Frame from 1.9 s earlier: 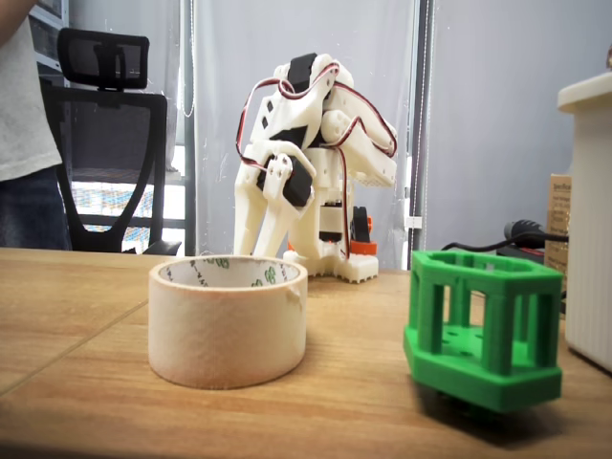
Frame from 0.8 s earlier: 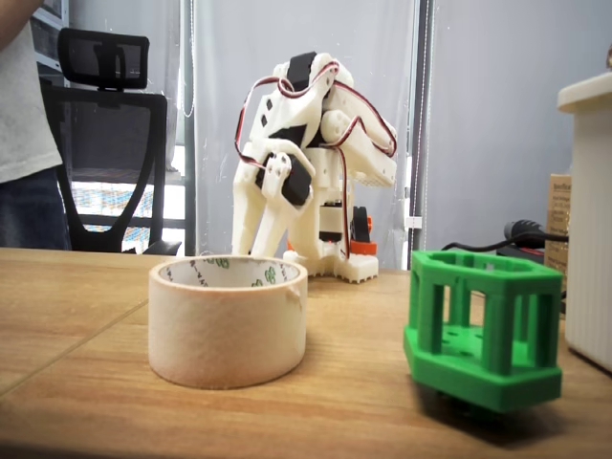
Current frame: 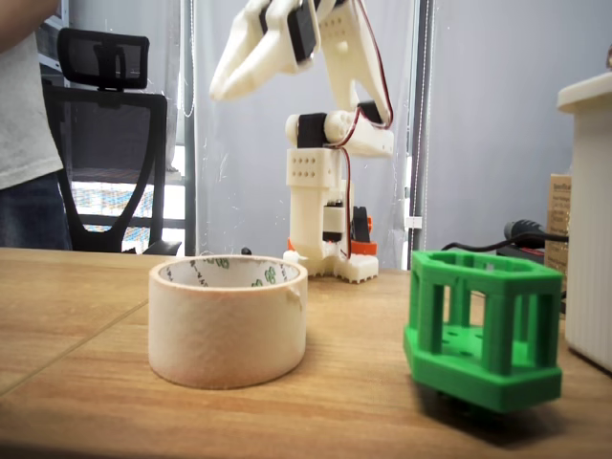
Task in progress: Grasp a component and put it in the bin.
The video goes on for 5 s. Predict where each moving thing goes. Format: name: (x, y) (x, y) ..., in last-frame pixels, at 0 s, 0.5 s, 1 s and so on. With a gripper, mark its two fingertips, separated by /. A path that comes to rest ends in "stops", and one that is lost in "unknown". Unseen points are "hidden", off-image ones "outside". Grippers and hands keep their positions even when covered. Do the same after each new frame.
green hexagonal component: (483, 333) (483, 333) (483, 333) (483, 333) (483, 333) (478, 332) (469, 330) (461, 328) (454, 325) (447, 322) (451, 260)
white robot gripper: (212, 97)/(221, 99) (222, 45)/(237, 42) (273, 14)/(314, 2) (336, 105)/(396, 100) (400, 196)/(479, 198) (411, 241)/(493, 248) (388, 255)/(462, 266) (364, 269)/(431, 284) (364, 281)/(421, 295) (364, 293)/(411, 306) (376, 239)/(416, 249)

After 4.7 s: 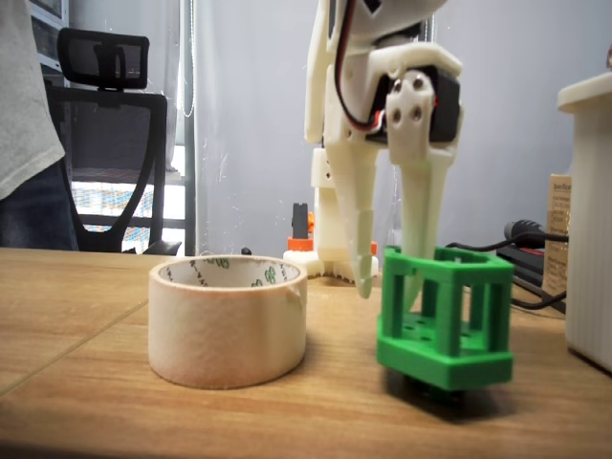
green hexagonal component: (445, 321) (456, 219) (467, 116) (453, 52) (348, 132) (277, 170) (240, 196) (226, 204) (217, 197) (220, 236) (242, 239)
masking tape roll: (228, 321) (228, 321) (228, 321) (228, 321) (228, 321) (228, 321) (228, 321) (228, 321) (228, 321) (228, 321) (254, 329)
white robot gripper: (364, 297)/(407, 311) (384, 200)/(422, 207) (405, 102)/(437, 104) (403, 44)/(430, 42) (319, 130)/(336, 134) (258, 166)/(270, 172) (220, 197)/(229, 203) (206, 200)/(214, 206) (199, 193)/(205, 200) (204, 228)/(209, 233) (219, 229)/(229, 236)

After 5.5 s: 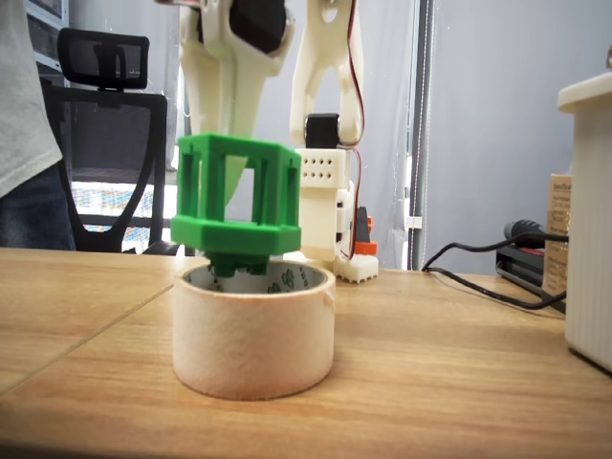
green hexagonal component: (237, 203) (242, 221) (246, 231) (251, 248) (257, 268) (263, 288) (262, 295) (259, 299) stops
white robot gripper: (214, 199)/(224, 206) (219, 217)/(229, 224) (220, 226)/(231, 233) (225, 220)/(240, 225) (232, 210)/(251, 214) (239, 201)/(262, 202) (220, 156)/(236, 158) (196, 103)/(201, 105) (212, 177)/(223, 180) (210, 218)/(224, 221) (206, 230)/(221, 234)

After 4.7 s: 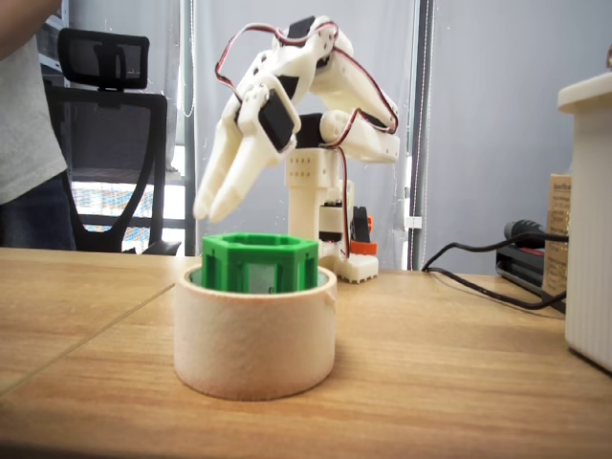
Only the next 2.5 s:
white robot gripper: (199, 219)/(213, 222) (212, 238)/(226, 242) (224, 257)/(239, 262) (232, 264)/(248, 268) (239, 267)/(255, 272) (246, 271)/(262, 275)

